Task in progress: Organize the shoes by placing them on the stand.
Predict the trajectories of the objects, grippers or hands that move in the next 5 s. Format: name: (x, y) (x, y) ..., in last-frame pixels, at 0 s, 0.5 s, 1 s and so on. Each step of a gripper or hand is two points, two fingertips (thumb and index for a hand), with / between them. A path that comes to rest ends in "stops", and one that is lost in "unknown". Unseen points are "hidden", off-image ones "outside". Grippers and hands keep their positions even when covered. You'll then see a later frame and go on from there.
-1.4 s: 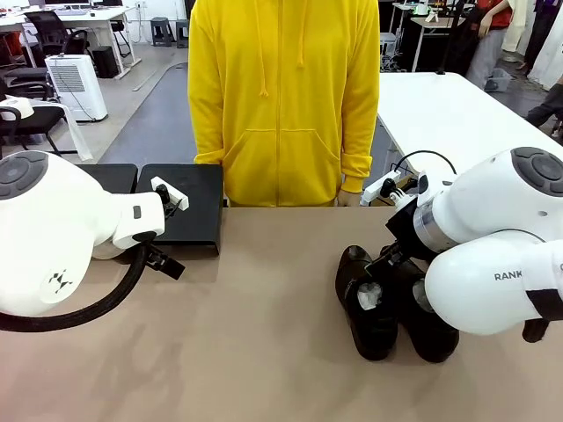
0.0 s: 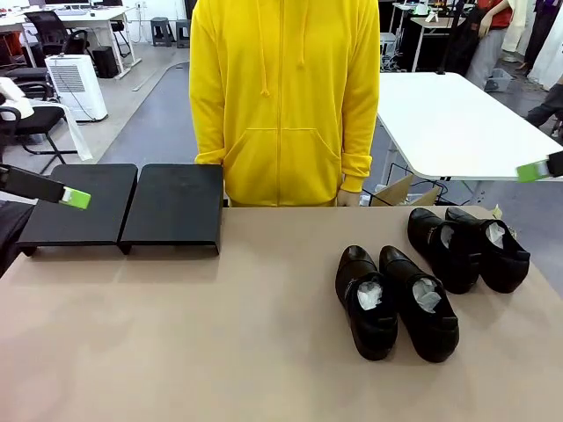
black leather shoe: (366, 302) (366, 302) (366, 302) (366, 302) (348, 254) (321, 152) (308, 132) (311, 122) (316, 115) (317, 110) (315, 105)
brown wooden shoe brush: hidden hidden hidden hidden hidden hidden hidden (291, 106) (295, 104) (298, 100) (298, 96)
hand on the left: outside outside outside outside outside outside outside (289, 91)/(296, 97) (295, 87)/(302, 91) (300, 82)/(309, 86) (303, 79)/(312, 84)
hand on the right: (339, 207)/(347, 216) (339, 207)/(347, 216) (341, 193)/(347, 207) (346, 279)/(392, 288) (334, 235)/(375, 249) (317, 129)/(336, 151) (307, 112)/(323, 137) (326, 120)/(317, 141) (337, 120)/(319, 140) (337, 117)/(318, 135) (335, 114)/(311, 131)
robot's left gripper: (86, 203)/(61, 193) (71, 196)/(45, 188) (76, 199)/(51, 192) stops
robot's right gripper: (543, 172)/(512, 174) outside outside/(550, 177) outside/(551, 181) outside/(551, 181) outside/(544, 177) (540, 181)/(501, 174) (526, 207)/(487, 201) (521, 210)/(481, 209) (505, 217)/(470, 216) (494, 222)/(472, 222)

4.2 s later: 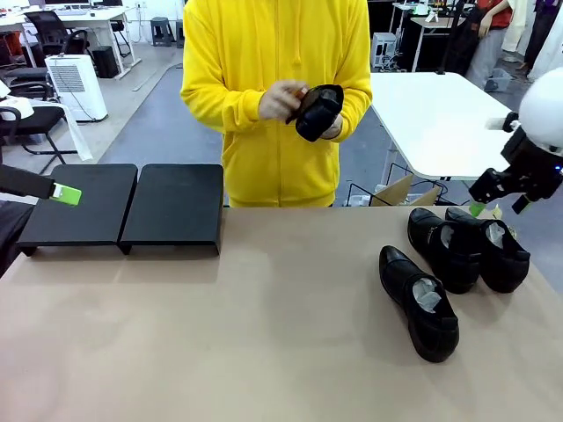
black leather shoe: (318, 113) (316, 108) (316, 105) (321, 104) (324, 103) (319, 109) (311, 116) (302, 124) (309, 138) (314, 141) (319, 143)
black leather shoe: (444, 251) (444, 251) (444, 251) (444, 251) (444, 251) (444, 251) (444, 251) (444, 251) (444, 251) (442, 225) (439, 208)
brown wooden shoe brush: (298, 102) (298, 98) (298, 99) (298, 102) (302, 96) (306, 91) (302, 98) (298, 105) (307, 118) (311, 120) (309, 123)
hand on the left: (299, 84)/(307, 87) (301, 81)/(310, 85) (301, 81)/(311, 86) (300, 84)/(309, 89) (304, 78)/(314, 80) (308, 73)/(320, 75) (307, 80)/(320, 88) (306, 87)/(321, 101) (317, 99)/(333, 113) (318, 101)/(334, 111) (315, 104)/(330, 111)
hand on the right: (339, 119)/(322, 138) (336, 116)/(315, 134) (336, 114)/(312, 131) (338, 115)/(310, 127) (340, 117)/(303, 124) (336, 116)/(302, 131) (330, 113)/(306, 141) (323, 110)/(309, 151) (333, 119)/(317, 162) stops
robot's right gripper: (512, 212)/(474, 212) (502, 219)/(473, 218) (488, 229)/(465, 229) (482, 236)/(460, 235) (487, 224)/(465, 223) (482, 232)/(459, 231) (478, 242)/(455, 241) (475, 250)/(455, 249) (468, 253)/(466, 253) (465, 243)/(464, 242) (466, 213)/(465, 213)

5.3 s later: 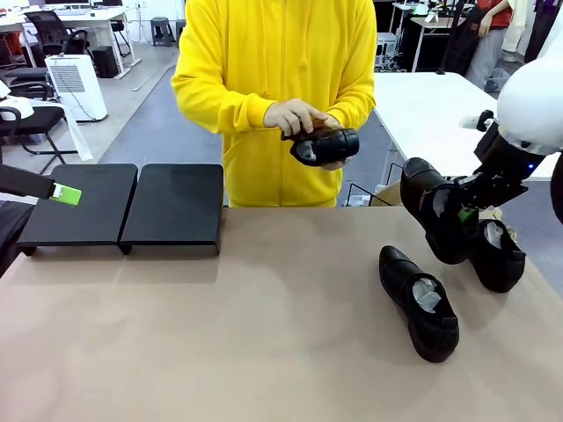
black leather shoe: (323, 146) (316, 140) (314, 133) (320, 124) (329, 118) (334, 104) (334, 91) (316, 90) (300, 122) (304, 128) (327, 130)
black leather shoe: (439, 211) (380, 225) (321, 256) (264, 311) (259, 315) stops
brown wooden shoe brush: (304, 130) (296, 122) (294, 114) (304, 103) (308, 98) (311, 90) (314, 83) (304, 78) (297, 111) (302, 111) (311, 105)
hand on the left: (311, 111)/(327, 118) (301, 104)/(315, 109) (299, 95)/(313, 99) (311, 85)/(325, 89) (316, 81)/(329, 83) (315, 71)/(325, 69) (315, 64)/(325, 59) (310, 65)/(318, 73) (304, 94)/(318, 113) (311, 93)/(326, 108) (320, 88)/(336, 96)
hand on the right: (333, 120)/(324, 167) (327, 117)/(312, 162) (326, 112)/(307, 155) (333, 105)/(313, 147) (327, 106)/(323, 141) (315, 109)/(330, 130) (310, 106)/(333, 120) (334, 104)/(304, 119) (326, 107)/(314, 144) (328, 109)/(324, 150) (335, 105)/(344, 152)
robot's right gripper: (466, 218)/(464, 218) (435, 215)/(434, 215) (331, 275)/(329, 275) (286, 321)/(285, 321) (282, 324)/(279, 324) (294, 317)/(267, 316) (313, 310)/(271, 310) (313, 313)/(271, 312) (312, 312)/(270, 311) (318, 311)/(276, 312) (427, 299)/(379, 308)

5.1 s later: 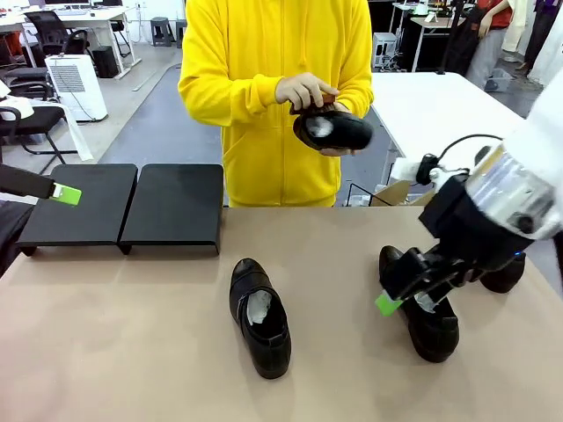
black leather shoe: (333, 130) (338, 132) (343, 134) (348, 136) (354, 110) (359, 99) (354, 96) (342, 119) (344, 127) (353, 133) (340, 134)
brown wooden shoe brush: (313, 104) (310, 108) (307, 111) (304, 115) (319, 99) (323, 95) (329, 91) (323, 102) (323, 111) (283, 113) (265, 124)
hand on the left: (322, 87)/(338, 93) (317, 90)/(332, 95) (313, 93)/(327, 97) (308, 97)/(321, 99) (315, 83)/(323, 86) (319, 81)/(328, 90) (325, 78)/(334, 87) (329, 85)/(338, 85) (332, 93)/(343, 93) (287, 99)/(293, 108) (267, 112)/(271, 125)
hand on the right: (337, 105)/(349, 152) (342, 107)/(355, 154) (347, 109)/(360, 157) (352, 112)/(366, 159) (332, 116)/(347, 139) (337, 105)/(355, 126) (332, 109)/(349, 125) (352, 98)/(360, 134) (360, 100)/(368, 136) (357, 107)/(360, 151) (339, 106)/(353, 142)
robot's left gripper: (75, 198)/(49, 191) (75, 198)/(49, 191) (83, 201)/(57, 194) (193, 270)/(155, 269) (206, 277)/(167, 278) (267, 281)/(221, 280) (334, 293)/(287, 298) (334, 292)/(287, 302) (326, 290)/(277, 300) (306, 302)/(260, 312) (308, 309)/(266, 315)
robot's right gripper: (430, 301)/(383, 310) (438, 297)/(392, 311) outside/(547, 251) outside/(556, 245) stops

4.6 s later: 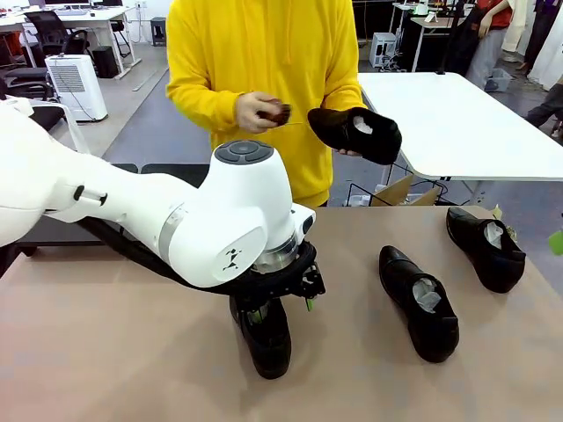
black leather shoe: (355, 134) (337, 133) (334, 153) (348, 231) (358, 282) (362, 296) (364, 304) stops
black leather shoe: (260, 318) (260, 318) (260, 318) (264, 320) (230, 307) (171, 285) (131, 270) (121, 266) (117, 212) (130, 194) (140, 192)
brown wooden shoe brush: (274, 113) (263, 127) (258, 132) (258, 132) (261, 133) (263, 134) (265, 132) (264, 127) (259, 128) (262, 131) (260, 133)
hand on the left: (276, 100)/(281, 111) (265, 115)/(269, 128) (259, 121)/(261, 136) (260, 122)/(257, 137) (264, 122)/(259, 138) (266, 122)/(264, 140) (267, 120)/(268, 138) (265, 115)/(270, 130) (260, 116)/(264, 132) (264, 119)/(263, 137) (262, 121)/(257, 140)
hand on the right: (356, 108)/(358, 155) (335, 106)/(352, 138) (326, 126)/(356, 148) (336, 203)/(373, 226) (340, 234)/(372, 255) (336, 214)/(358, 229) (329, 199)/(340, 209) (317, 190)/(318, 199) (328, 194)/(334, 201) (369, 232)/(403, 246) (395, 262)/(444, 275)
robot's left gripper: (307, 304)/(262, 313) (305, 312)/(266, 317) (292, 316)/(277, 317) (286, 319)/(284, 320) (286, 313)/(284, 313) (212, 285)/(210, 284) (141, 273)/(138, 273) (134, 273)/(132, 272) (121, 209)/(119, 208) (143, 194)/(141, 193) (152, 193)/(151, 193)
robot's right gripper: outside/(555, 246) outside/(555, 246) outside/(555, 246) outside/(555, 246) outside outside stops

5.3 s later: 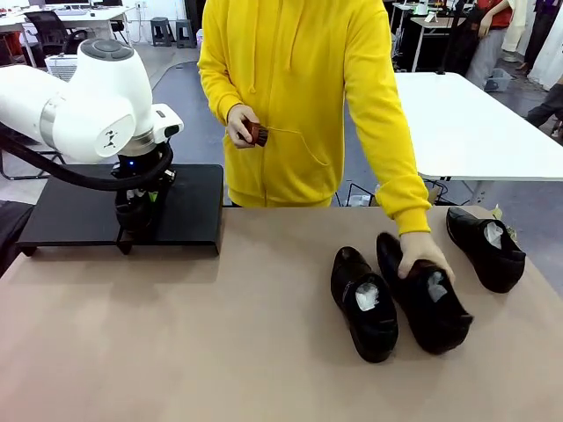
black leather shoe: (423, 294) (390, 203) (328, 121) (305, 110) (305, 112) (313, 110) (313, 106) (319, 106) (326, 102) (323, 103) (322, 112)
brown wooden shoe brush: (254, 133) (258, 134) (256, 134) (264, 119) (288, 90) (302, 91) (300, 92) (303, 89) (307, 89) (303, 95) (311, 91)
hand on the left: (258, 122)/(251, 141) (260, 123)/(258, 141) (257, 122)/(259, 140) (267, 105)/(267, 122) (295, 73)/(295, 83) (309, 74)/(317, 75) (308, 74)/(316, 74) (314, 72)/(324, 72) (315, 72)/(323, 72) (307, 78)/(315, 82) (319, 69)/(328, 71)
hand on the right: (402, 275)/(452, 281) (375, 194)/(400, 200) (310, 133)/(330, 139) (303, 118)/(305, 132) (328, 108)/(305, 134) (339, 105)/(317, 132) (340, 102)/(317, 129) (345, 105)/(319, 129) (350, 109)/(323, 126) (347, 110)/(320, 127) (346, 113)/(325, 137)
robot's left gripper: (153, 196)/(151, 196) (160, 196)/(148, 194) (169, 184)/(137, 179) (172, 183)/(132, 177) (174, 182)/(134, 177) (203, 141)/(160, 134) (217, 150)/(171, 151) (209, 149)/(162, 152) stops
robot's right gripper: outside outside outside outside outside outside outside outside outside outside/(555, 240) (524, 222)/(490, 227)

